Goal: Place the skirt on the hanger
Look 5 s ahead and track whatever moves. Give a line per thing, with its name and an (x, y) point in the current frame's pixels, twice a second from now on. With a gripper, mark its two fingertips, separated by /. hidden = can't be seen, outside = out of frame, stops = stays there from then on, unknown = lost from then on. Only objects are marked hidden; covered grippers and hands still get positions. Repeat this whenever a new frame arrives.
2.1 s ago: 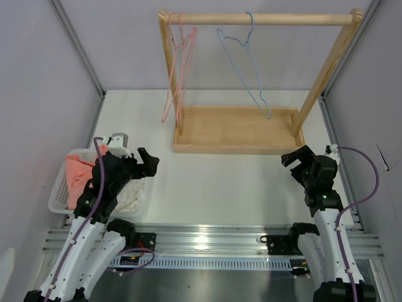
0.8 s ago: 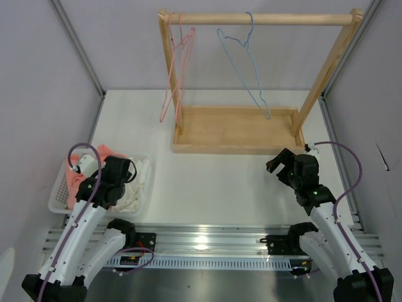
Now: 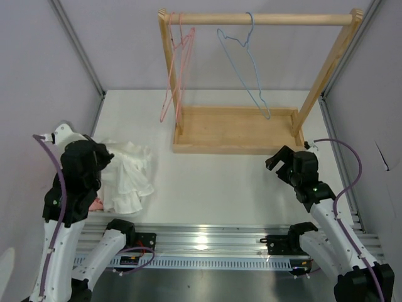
white skirt: (124, 176) (139, 156) (200, 160) (212, 172) (213, 172) (213, 171) (215, 171) (214, 171) (207, 165) (220, 142) (228, 117)
blue wire hanger: (247, 68) (247, 68) (248, 67) (247, 68) (247, 68) (247, 68) (248, 67) (247, 68) (246, 68) (248, 64) (249, 58)
robot's left gripper: (103, 145)/(103, 145) (139, 127)/(139, 127) (180, 128)/(180, 128) (210, 135)/(210, 135) (204, 125)/(204, 125) (199, 130)/(199, 130) (198, 131)/(198, 131) (197, 132)/(197, 132) (191, 132)/(191, 132) (196, 119)/(196, 119) (205, 91)/(205, 91)
robot's right gripper: (267, 161)/(284, 172) (266, 147)/(283, 157) (260, 139)/(278, 148) (255, 145)/(273, 153) (216, 169)/(233, 169) (192, 172)/(208, 172) (187, 167)/(199, 169) (194, 166)/(195, 166) (217, 156)/(217, 156) (255, 109)/(255, 109) (268, 83)/(268, 83)

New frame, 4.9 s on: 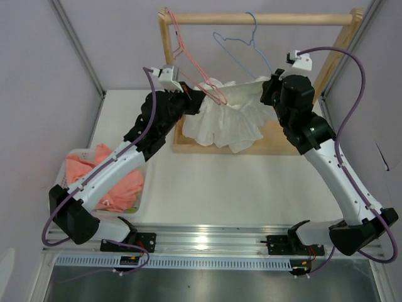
white skirt: (227, 115) (231, 134) (232, 153) (229, 154) (225, 154) stops
blue wire hanger: (249, 57) (247, 61) (245, 67) (244, 68) (244, 68) (241, 67) (243, 63) (243, 67) (245, 68) (253, 72) (250, 71)
robot's left gripper: (204, 92)/(204, 92) (205, 137)/(205, 137) (202, 158)/(207, 158) (196, 158)/(204, 159) (195, 144)/(204, 148) (213, 74)/(228, 77) (245, 51)/(264, 52) (242, 46)/(253, 46) (244, 40)/(244, 40) (236, 42)/(246, 43) (238, 44)/(257, 46)
robot's right gripper: (266, 83)/(266, 83) (266, 136)/(266, 136) (264, 161)/(264, 161) (263, 166)/(263, 166) (261, 165)/(261, 165) (260, 166)/(260, 166) stops

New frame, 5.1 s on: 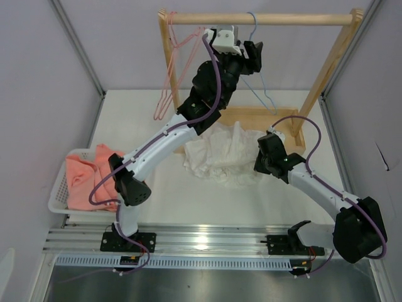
blue wire hanger: (250, 71) (246, 68) (242, 65) (235, 60) (220, 89) (203, 140) (205, 181) (208, 184) (210, 179) (214, 179) (229, 169)
robot's left gripper: (241, 42)/(261, 43) (241, 54)/(259, 52) (241, 44)/(241, 44) (240, 40)/(240, 40) (225, 70)/(225, 70) (200, 132)/(200, 132) (206, 174)/(206, 174) (211, 173)/(211, 173) (213, 169)/(213, 169) (216, 169)/(216, 169) (235, 158)/(235, 158)

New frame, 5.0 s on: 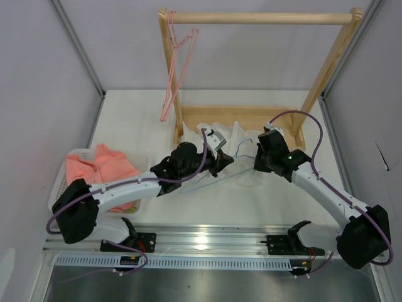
white skirt: (229, 153) (245, 158) (253, 161) (255, 162) (255, 162) (256, 165) (258, 171) (257, 170) stops
blue wire hanger: (229, 169) (246, 168) (253, 168) (254, 171) (254, 171) (255, 172) (252, 171) (252, 169) (254, 168) (256, 164) (256, 164)
robot's left gripper: (234, 160)/(234, 160) (252, 160)/(252, 160) (255, 158)/(255, 158) (253, 160)/(253, 160) (254, 160)/(254, 160) (253, 160)/(253, 160) (247, 154)/(251, 156) (213, 155)/(219, 158) (211, 183)/(217, 184) (226, 184)/(232, 185) (234, 178)/(239, 179)
robot's right gripper: (256, 165)/(256, 165) (257, 165)/(257, 165) (254, 163)/(261, 164) (260, 151)/(273, 155) (251, 145)/(262, 148) (252, 145)/(254, 145) (260, 143)/(260, 143) (263, 141)/(263, 141) (265, 141)/(265, 141) (268, 138)/(268, 138) (269, 138)/(269, 138)

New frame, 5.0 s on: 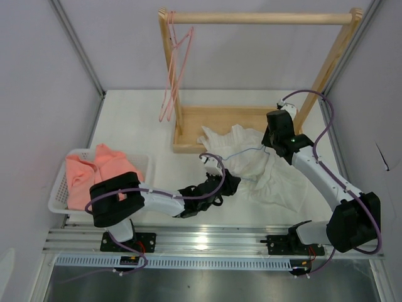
white skirt: (256, 168) (256, 168) (256, 168) (256, 168) (256, 168) (255, 168) (254, 166) (242, 163) (233, 162) (226, 162) (223, 161)
blue wire hanger: (256, 164) (256, 164) (256, 164) (256, 164) (256, 164) (255, 164) (254, 164) (247, 161) (241, 160) (238, 158) (240, 156)
robot's left gripper: (234, 178)/(240, 178) (229, 182)/(234, 183) (232, 179)/(236, 180) (229, 181)/(232, 182) (228, 182)/(232, 182) (229, 178)/(231, 178) (215, 169)/(215, 169) (198, 163)/(198, 163) (191, 162)/(191, 162) (188, 153)/(188, 153) (188, 151)/(188, 151)
robot's right gripper: (268, 138)/(268, 138) (268, 139)/(268, 139) (268, 139)/(268, 139) (267, 139)/(267, 139) (267, 139)/(267, 139) (266, 140)/(266, 140) (266, 138)/(266, 138) (259, 135)/(259, 135) (259, 139)/(259, 139) (259, 139)/(259, 139) (265, 141)/(265, 141)

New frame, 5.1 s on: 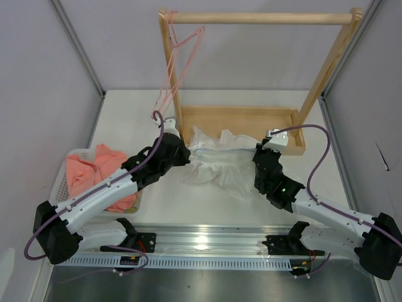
blue wire hanger: (240, 156) (242, 153) (245, 153) (247, 154) (242, 155) (237, 155) (231, 155) (232, 148) (232, 140) (233, 137) (232, 137)
robot's left gripper: (188, 152)/(188, 152) (191, 158)/(191, 158) (193, 161)/(193, 161) (196, 154)/(196, 154) (196, 153)/(196, 153) (216, 141)/(216, 141) (225, 138)/(225, 138) (221, 131)/(230, 133) (220, 115)/(229, 122) (229, 122)/(236, 128) (235, 123)/(235, 123)
robot's right gripper: (266, 141)/(266, 141) (268, 135)/(268, 135) (269, 133)/(269, 133) (271, 137)/(271, 137) (264, 139)/(264, 139) (254, 128)/(254, 128) (243, 130)/(243, 130) (239, 115)/(239, 115) (237, 107)/(237, 107) (238, 104)/(238, 104) (239, 103)/(239, 103)

